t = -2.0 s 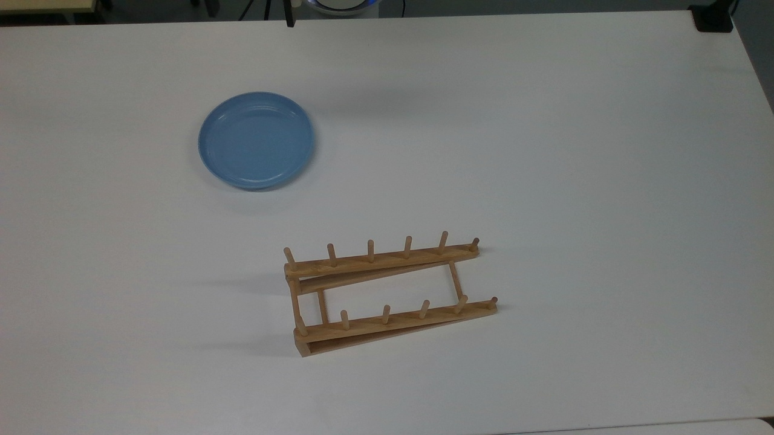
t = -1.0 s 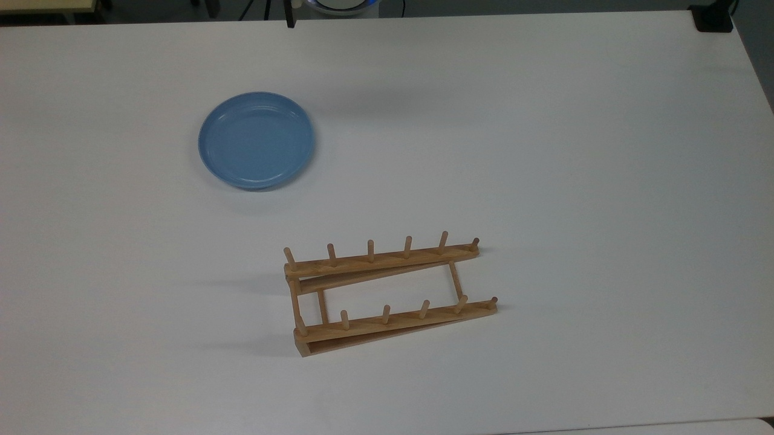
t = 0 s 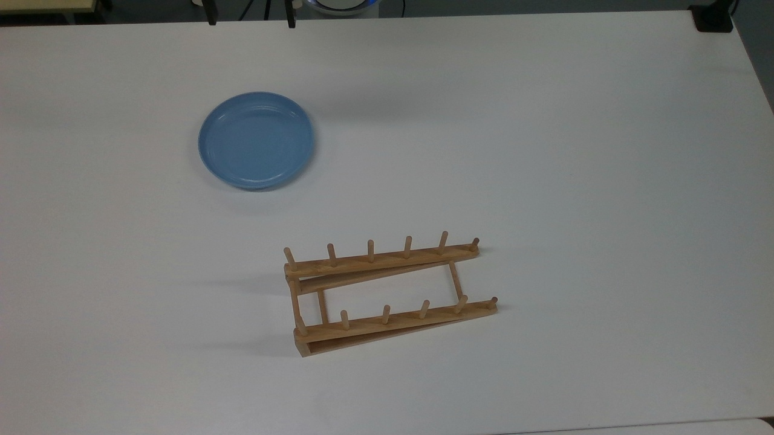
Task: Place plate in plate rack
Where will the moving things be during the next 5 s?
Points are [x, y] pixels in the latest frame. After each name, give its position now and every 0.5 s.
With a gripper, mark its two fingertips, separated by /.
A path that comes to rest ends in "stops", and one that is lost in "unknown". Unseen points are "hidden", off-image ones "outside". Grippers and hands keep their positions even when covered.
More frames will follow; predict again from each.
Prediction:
blue plate: [256, 140] [256, 140] [256, 140] [256, 140] [256, 140] [256, 140] [256, 142] [249, 152] [246, 161] [223, 148] [219, 148]
gripper: [218, 22]/[289, 26] [214, 29]/[284, 34] [197, 61]/[262, 66] [184, 105]/[244, 112] [177, 139]/[233, 145] [179, 149]/[231, 153] [177, 156]/[224, 161] [189, 162]/[202, 163] [186, 160]/[193, 161] [158, 132]/[161, 133] [147, 100]/[151, 102]

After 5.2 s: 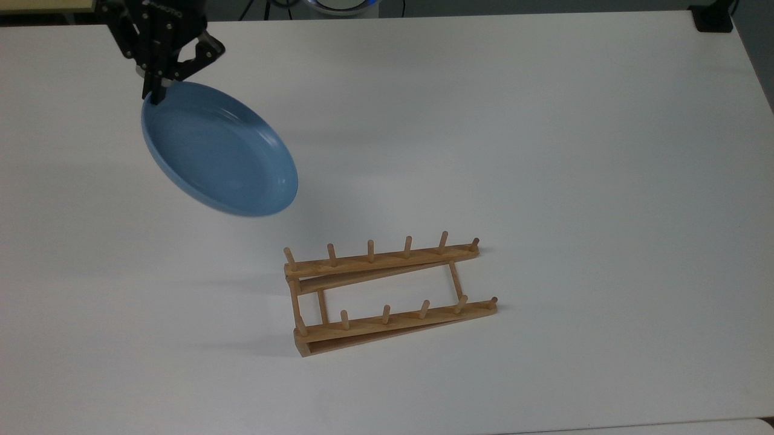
blue plate: [219, 149] [232, 164] [267, 184] [292, 220] [302, 242] [303, 252] [306, 266] [308, 279] stops
gripper: [151, 96]/[154, 98] [175, 90]/[178, 93] [219, 98]/[222, 101] [251, 144]/[253, 147] [268, 173]/[270, 176] [268, 180]/[271, 183] [273, 198]/[275, 201] [270, 195]/[291, 222] [262, 139]/[301, 193] [286, 70]/[333, 116] [277, 31]/[333, 62]

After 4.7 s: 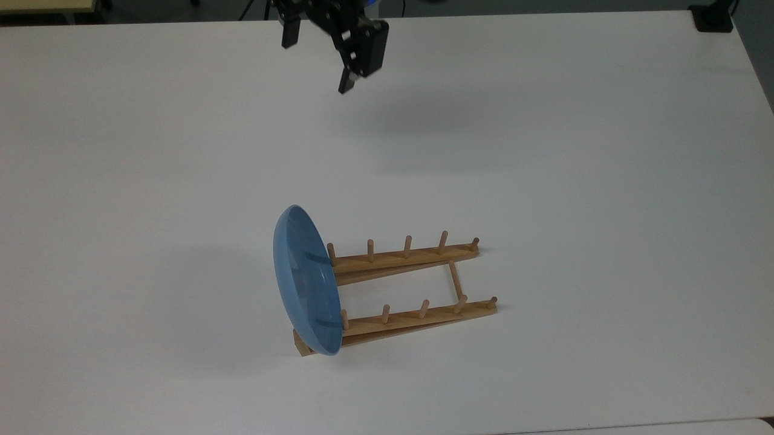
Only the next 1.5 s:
gripper: [290, 51]/[339, 92] [273, 30]/[335, 55] [258, 37]/[327, 48] [271, 38]/[339, 45]

